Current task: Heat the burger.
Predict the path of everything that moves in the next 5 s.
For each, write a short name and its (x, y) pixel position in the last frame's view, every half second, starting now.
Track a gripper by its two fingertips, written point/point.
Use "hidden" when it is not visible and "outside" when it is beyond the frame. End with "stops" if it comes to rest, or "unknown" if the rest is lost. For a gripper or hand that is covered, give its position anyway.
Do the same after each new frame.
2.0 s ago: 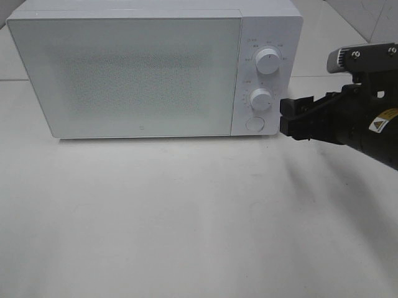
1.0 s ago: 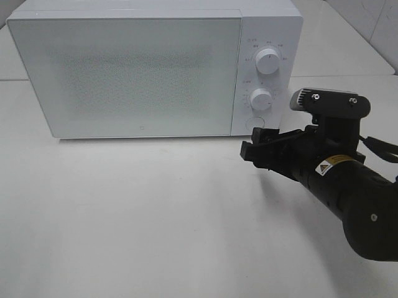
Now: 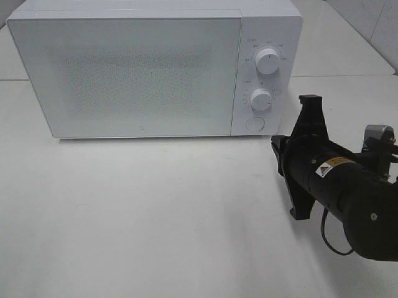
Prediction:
white microwave door: (133, 78) (133, 78) (133, 78) (133, 78) (133, 78) (133, 78) (132, 82) (105, 117) (75, 139) (69, 143) (68, 143)
right gripper: (274, 143)/(274, 138) (266, 147)/(266, 142) (256, 134)/(256, 129) (252, 128)/(252, 123) (252, 126)/(252, 121) (249, 126)/(249, 121) (250, 125)/(250, 120) (250, 125)/(250, 120) (250, 124)/(250, 119) (251, 123)/(251, 118) (254, 126)/(255, 121)

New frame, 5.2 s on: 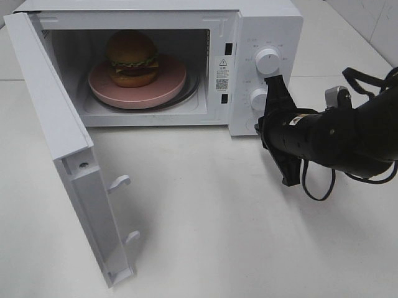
right gripper: (257, 129)/(258, 124) (252, 136)/(254, 131) (253, 159)/(257, 154) (268, 193)/(272, 188) (285, 210)/(290, 204) (318, 211)/(323, 199) (313, 218)/(333, 199) (277, 186)/(291, 166) (241, 154)/(249, 134) (211, 132)/(215, 111) (186, 122)/(190, 103)

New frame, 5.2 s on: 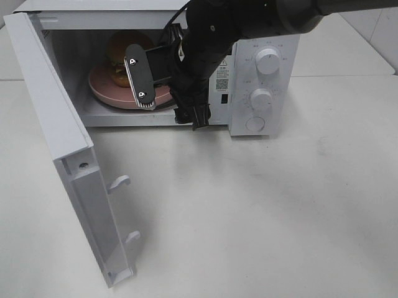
burger: (132, 59) (132, 59) (132, 59) (139, 60) (145, 61) (147, 63) (147, 67) (149, 76) (167, 77) (192, 79) (223, 85)
pink plate: (137, 81) (137, 81) (137, 81) (142, 83) (147, 84) (148, 87) (149, 93) (153, 102) (173, 108) (199, 114) (232, 124)
right gripper: (177, 118)/(180, 99) (160, 112)/(163, 96) (151, 107)/(153, 99) (155, 108)/(156, 101) (159, 108)/(160, 102) (162, 111)/(163, 106) (169, 117)/(170, 112) (180, 127)/(182, 122) (209, 134)/(210, 128) (244, 145)/(244, 138) (272, 168)/(270, 158)

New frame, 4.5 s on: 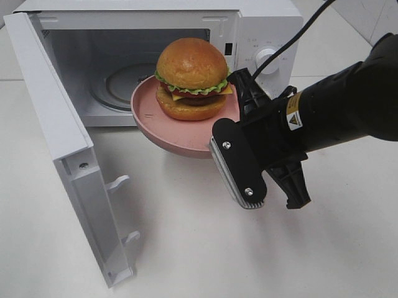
burger: (192, 79) (223, 85) (253, 91) (293, 100) (336, 106) (387, 101) hidden hidden hidden hidden hidden
pink plate: (199, 114) (232, 124) (264, 134) (307, 147) (354, 156) (397, 151) (397, 146) hidden hidden hidden hidden
right gripper: (244, 145)/(244, 138) (272, 168)/(270, 158) (301, 191)/(295, 178) (343, 211)/(336, 197) (379, 227)/(372, 211) outside outside outside outside outside outside

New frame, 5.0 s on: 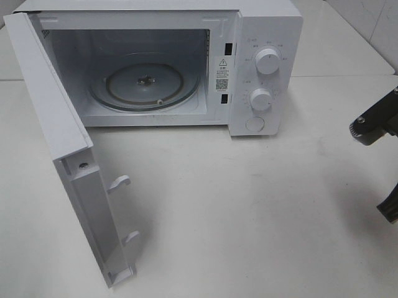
right gripper: outside outside outside (393, 239)/(391, 228) (394, 235)/(390, 219) (395, 232)/(389, 210) (396, 233)/(390, 210) (397, 236)/(392, 211) outside outside outside

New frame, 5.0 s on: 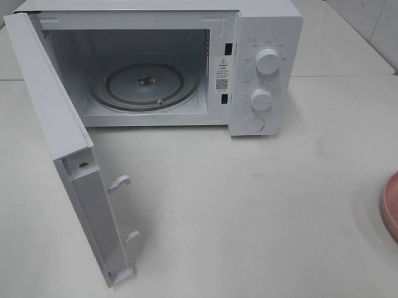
white microwave door: (68, 143) (68, 143) (68, 143) (68, 143) (68, 143) (68, 143) (68, 143) (68, 143) (72, 140) (93, 125) (113, 111)

